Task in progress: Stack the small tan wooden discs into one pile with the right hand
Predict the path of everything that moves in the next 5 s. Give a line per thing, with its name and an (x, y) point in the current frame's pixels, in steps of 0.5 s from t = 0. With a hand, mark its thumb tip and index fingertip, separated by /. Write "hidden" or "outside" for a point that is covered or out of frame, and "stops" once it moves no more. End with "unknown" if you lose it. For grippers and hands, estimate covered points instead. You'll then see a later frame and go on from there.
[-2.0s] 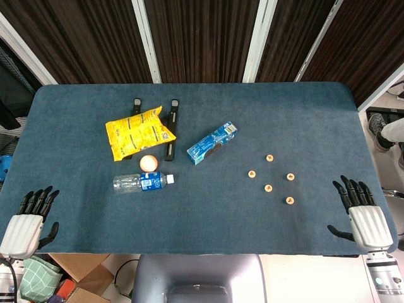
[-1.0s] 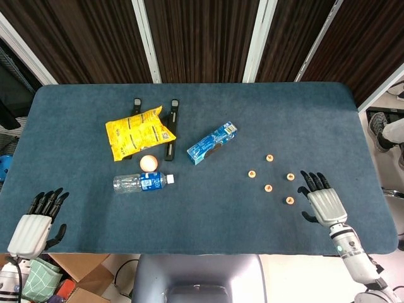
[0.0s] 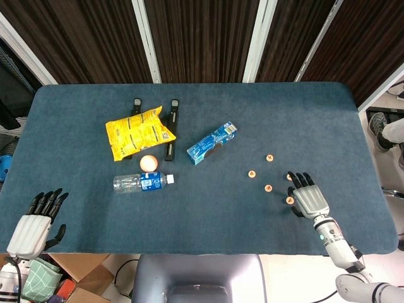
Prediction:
small tan wooden disc: (290, 201) (289, 201) (283, 192) (274, 183) (270, 186) stops
right robot hand: (292, 207)/(290, 195) (290, 206)/(288, 196) (284, 196)/(282, 186) (275, 188)/(273, 178) (271, 191)/(269, 181) (271, 192)/(269, 181) (276, 190)/(273, 176) (290, 184)/(288, 170) (293, 182)/(291, 170) (291, 183)/(290, 173) (288, 183)/(287, 172)

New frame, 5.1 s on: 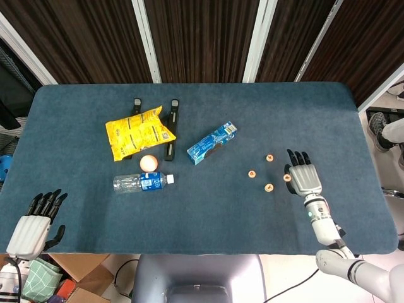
small tan wooden disc: (287, 178) (273, 184) (272, 186) (272, 186) (271, 186) (271, 186) (271, 186) (270, 186) (270, 186) (270, 186) hidden
right robot hand: (287, 182)/(286, 172) (273, 189)/(271, 179) (273, 190)/(270, 180) (273, 191)/(269, 178) (275, 191)/(270, 173) (280, 188)/(276, 167) (277, 188)/(272, 168) (276, 187)/(272, 167) (272, 185)/(268, 165) (259, 180)/(255, 163) (255, 179)/(252, 166)

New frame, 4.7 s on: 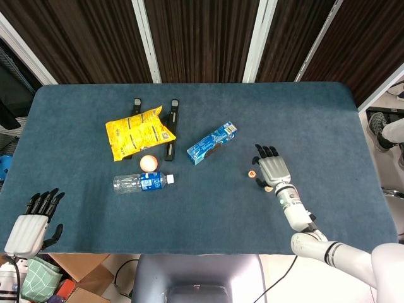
small tan wooden disc: (252, 174) (252, 174) (252, 175) (251, 175) (265, 182) (273, 185) stops
right robot hand: (257, 179)/(253, 163) (253, 179)/(251, 168) (252, 180)/(251, 170) (252, 181)/(250, 170) (265, 187)/(263, 177) (273, 190)/(271, 180) (272, 190)/(270, 180) (271, 190)/(267, 179) (280, 182)/(277, 167) (282, 164)/(281, 148) (277, 160)/(277, 146)

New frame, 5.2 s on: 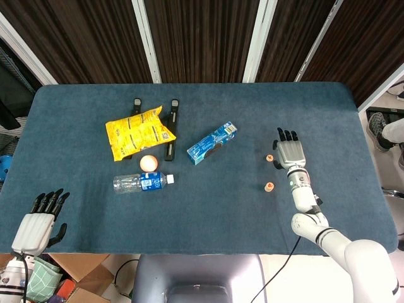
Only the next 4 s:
small tan wooden disc: (270, 158) (270, 158) (268, 160) (263, 161) (271, 181) (274, 184) stops
right robot hand: (275, 161)/(274, 149) (270, 163)/(270, 153) (267, 164)/(267, 154) (263, 166)/(262, 156) (270, 186)/(268, 176) (273, 189)/(271, 180) (272, 189)/(270, 179) (271, 190)/(268, 181) (273, 189)/(268, 175)

